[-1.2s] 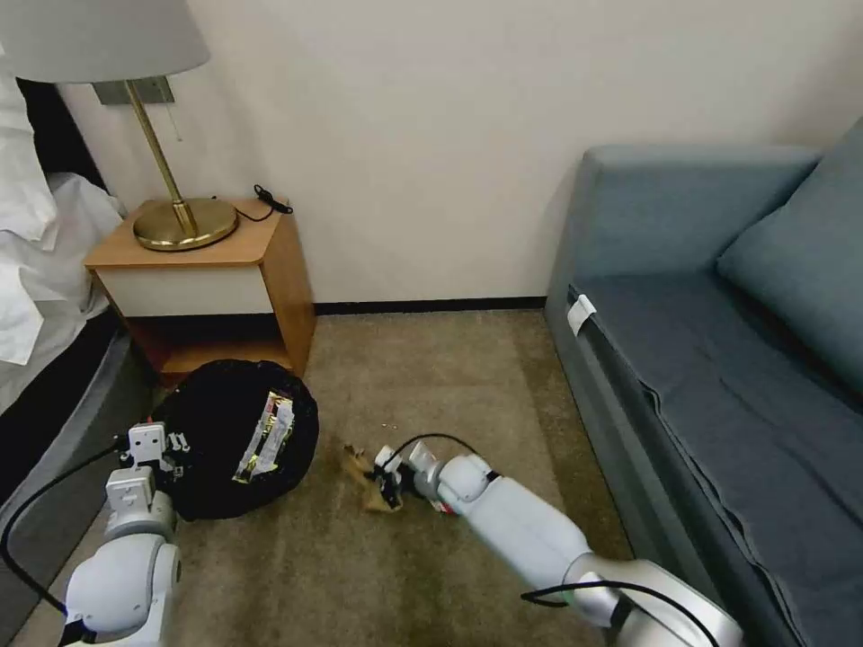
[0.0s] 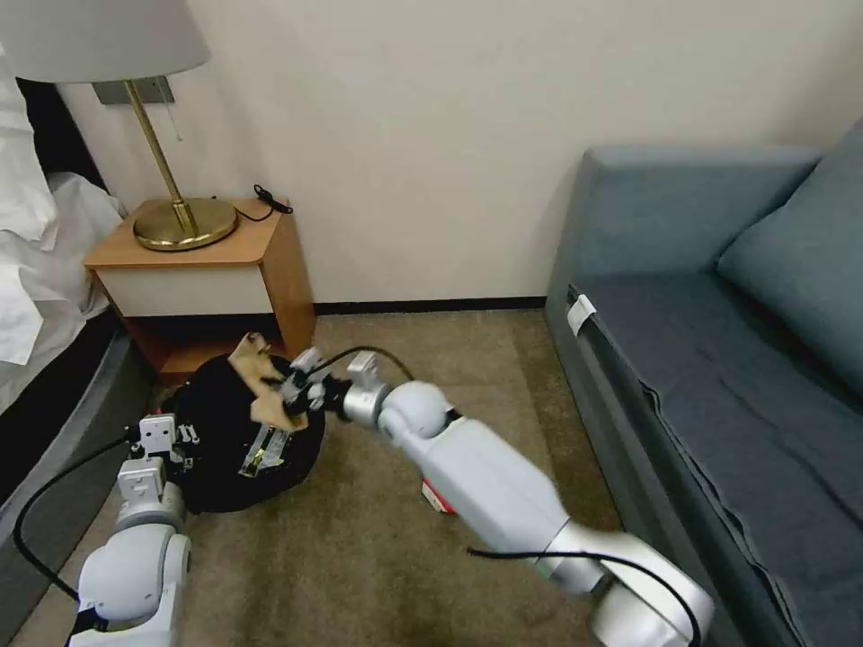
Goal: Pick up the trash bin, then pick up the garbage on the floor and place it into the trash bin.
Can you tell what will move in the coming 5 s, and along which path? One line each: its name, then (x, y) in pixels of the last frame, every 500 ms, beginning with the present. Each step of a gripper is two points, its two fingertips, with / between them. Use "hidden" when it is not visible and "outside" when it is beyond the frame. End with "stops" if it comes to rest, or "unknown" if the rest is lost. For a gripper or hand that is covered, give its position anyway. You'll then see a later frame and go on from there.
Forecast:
crumpled brown paper: (266, 384) (259, 433) (242, 436) (224, 438) (214, 440) (220, 445) (224, 445) (226, 445) (228, 445) hidden hidden
red and white packet: (444, 487) hidden hidden hidden (444, 487) (444, 486) (443, 485) (439, 479) (410, 467) (331, 440) (266, 423)
silver and yellow wrapper: (270, 438) (277, 428) (266, 436) (255, 444) (249, 450) (253, 454) (256, 456) (258, 456) (260, 456) stops
robot's right gripper: (260, 388)/(260, 388) (271, 424)/(258, 438) (288, 385)/(254, 419) (390, 366)/(356, 394) (429, 421)/(399, 450) (448, 456)/(419, 485) (440, 468)/(418, 488) (432, 478)/(427, 483) (422, 429)/(422, 429) (334, 364)/(334, 364) (253, 401)/(252, 401)

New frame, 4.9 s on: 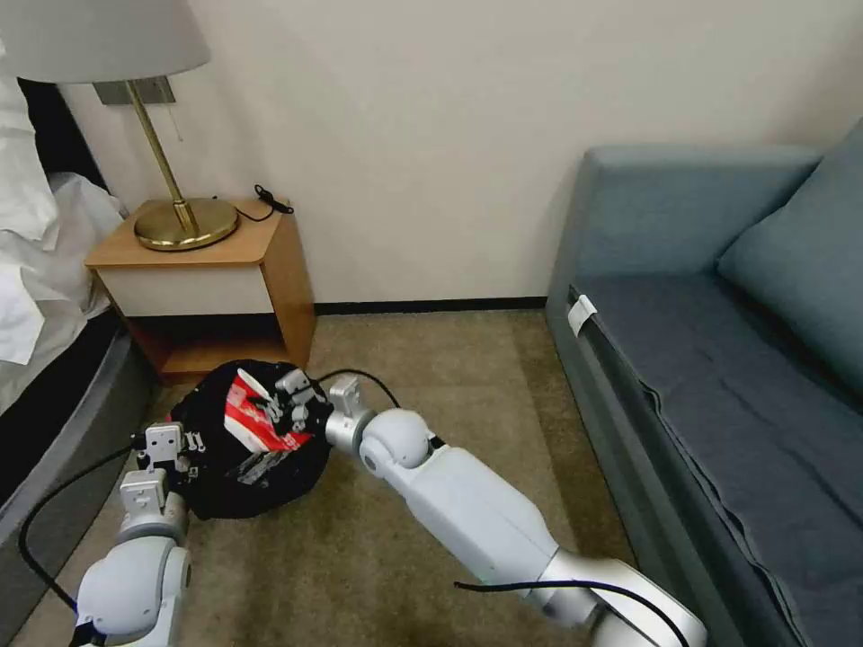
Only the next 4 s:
trash bin with black liner: (249, 439) (255, 443) (251, 443) (235, 454) (222, 462) stops
red and white packet: (262, 417) (275, 457) (276, 454) (246, 469) (220, 482) (215, 483) hidden hidden hidden
silver and yellow wrapper: (264, 458) (259, 469) (259, 466) (252, 467) (246, 468) stops
robot's left gripper: (186, 418)/(189, 418) (192, 423)/(195, 422) (185, 429)/(188, 428) (167, 453)/(169, 451) (161, 487)/(173, 474) (100, 504)/(150, 466) (128, 422)/(198, 408) (189, 417)/(252, 410) (188, 417)/(251, 411)
robot's right gripper: (252, 396)/(252, 396) (282, 419)/(264, 433) (316, 363)/(274, 386) (448, 370)/(411, 371) (447, 385)/(409, 387) (444, 395)/(405, 399) (461, 399)/(423, 398) (467, 406)/(428, 404) (466, 406)/(428, 404)

